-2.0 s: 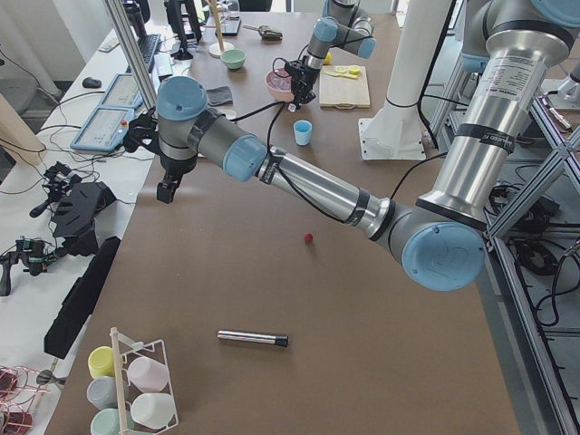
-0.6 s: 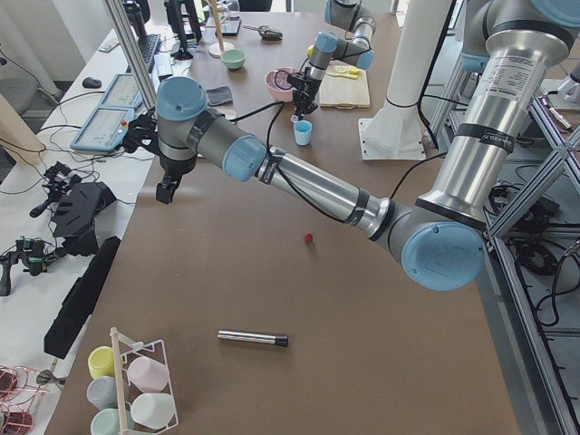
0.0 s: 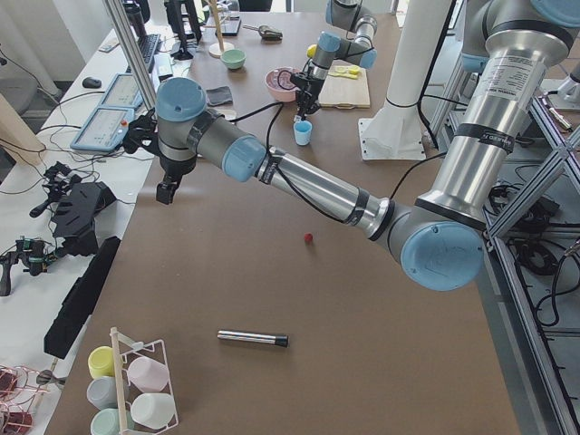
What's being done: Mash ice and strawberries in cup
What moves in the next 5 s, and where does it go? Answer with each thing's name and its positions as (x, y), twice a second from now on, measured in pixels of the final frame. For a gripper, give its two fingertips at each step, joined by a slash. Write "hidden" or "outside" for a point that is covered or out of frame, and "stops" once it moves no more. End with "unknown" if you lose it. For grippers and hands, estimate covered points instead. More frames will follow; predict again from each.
robot's left gripper: (169, 201)/(185, 173) (169, 201)/(185, 173) (169, 203)/(185, 175) (168, 202)/(184, 174) (164, 190)/(181, 162) (176, 182)/(191, 155) (190, 184)/(202, 158) (208, 188)/(218, 164) (239, 200)/(248, 179) (266, 210)/(275, 191) (278, 221)/(286, 201)
robot's right gripper: (301, 121)/(297, 118) (302, 122)/(298, 119) (303, 122)/(299, 120) (307, 123)/(296, 114) (289, 99)/(277, 90) (264, 62)/(255, 55) (256, 44)/(249, 37) (251, 28)/(248, 21) (250, 23)/(248, 15) (250, 20)/(248, 12) (253, 19)/(251, 11)

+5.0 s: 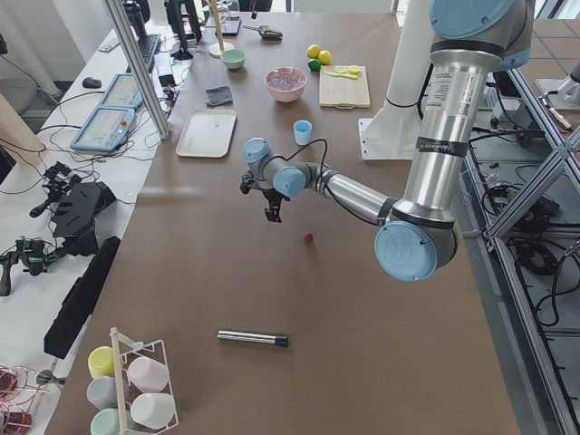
robot's left gripper: (278, 221)/(287, 202) (287, 225)/(296, 206) (290, 240)/(301, 222) (293, 244)/(304, 227) (298, 246)/(310, 229) (302, 247)/(314, 231) (305, 247)/(314, 235) (304, 245)/(314, 233) (305, 246)/(314, 234) (308, 243)/(313, 236) (306, 236)/(311, 230)

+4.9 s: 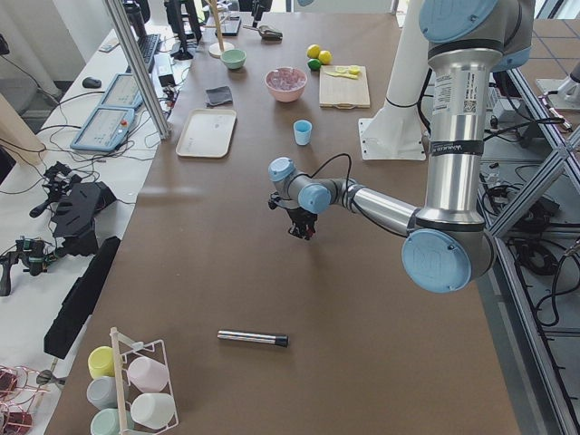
red strawberry: (308, 234) (291, 212) (275, 182) (260, 154) (263, 141) (265, 133) hidden hidden hidden hidden hidden
robot's left gripper: (307, 239)/(312, 233) (289, 217)/(295, 211) (268, 185)/(274, 180) (258, 158)/(264, 153) (258, 140)/(265, 136) (275, 130)/(281, 125) (287, 127)/(294, 122) (295, 126)/(301, 122) (299, 124)/(305, 120) stops

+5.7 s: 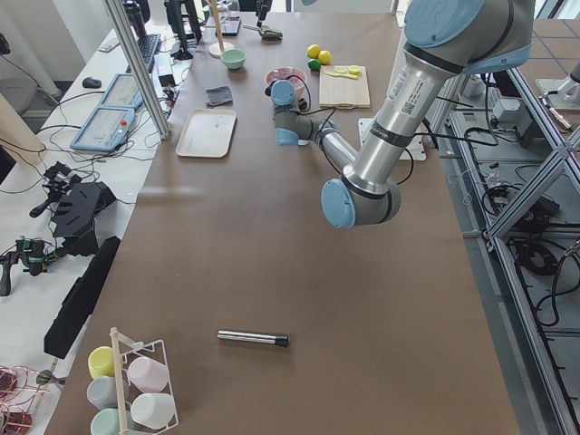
robot's left gripper: (281, 123)/(294, 115) (242, 140)/(257, 128) (213, 187)/(229, 166) (202, 248)/(214, 220) (195, 302)/(207, 271) (205, 332)/(212, 299) (210, 326)/(217, 296) (216, 330)/(222, 301) (220, 339)/(226, 311) (223, 343)/(229, 318) (223, 343)/(229, 321)

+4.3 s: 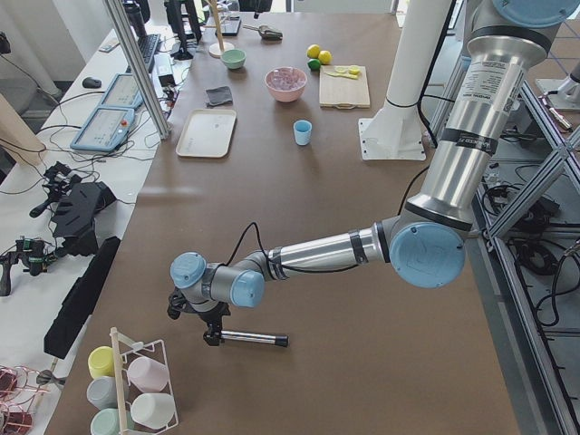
steel muddler with black tip: (253, 338) (253, 338) (253, 338) (253, 338) (252, 337) (249, 332) (225, 291) (201, 251) (186, 212) (199, 175) (212, 137)
robot's left gripper: (222, 341)/(228, 316) (223, 343)/(229, 321) (225, 341)/(230, 323) (227, 342)/(232, 325) (229, 344)/(233, 328) (228, 339)/(230, 331) (195, 314)/(198, 306) (165, 255)/(169, 247) (160, 201)/(165, 194) (178, 148)/(183, 142) (199, 118)/(204, 114)

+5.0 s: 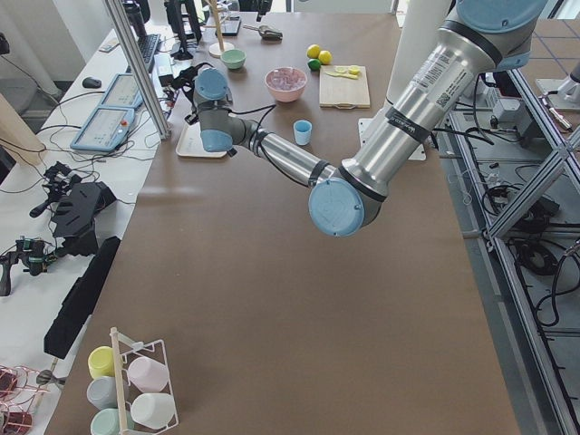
steel muddler with black tip: (213, 135) (237, 117) (262, 98) (276, 99) (287, 101) hidden hidden hidden hidden hidden hidden
robot's left gripper: (200, 117)/(206, 112) (227, 98)/(232, 93) (246, 83)/(252, 79) (271, 79)/(277, 75) (271, 87)/(277, 83) (268, 85)/(275, 82) (276, 85)/(283, 83) (284, 88)/(291, 86) (288, 90)/(294, 88) (291, 93)/(297, 91) (291, 97)/(298, 95)

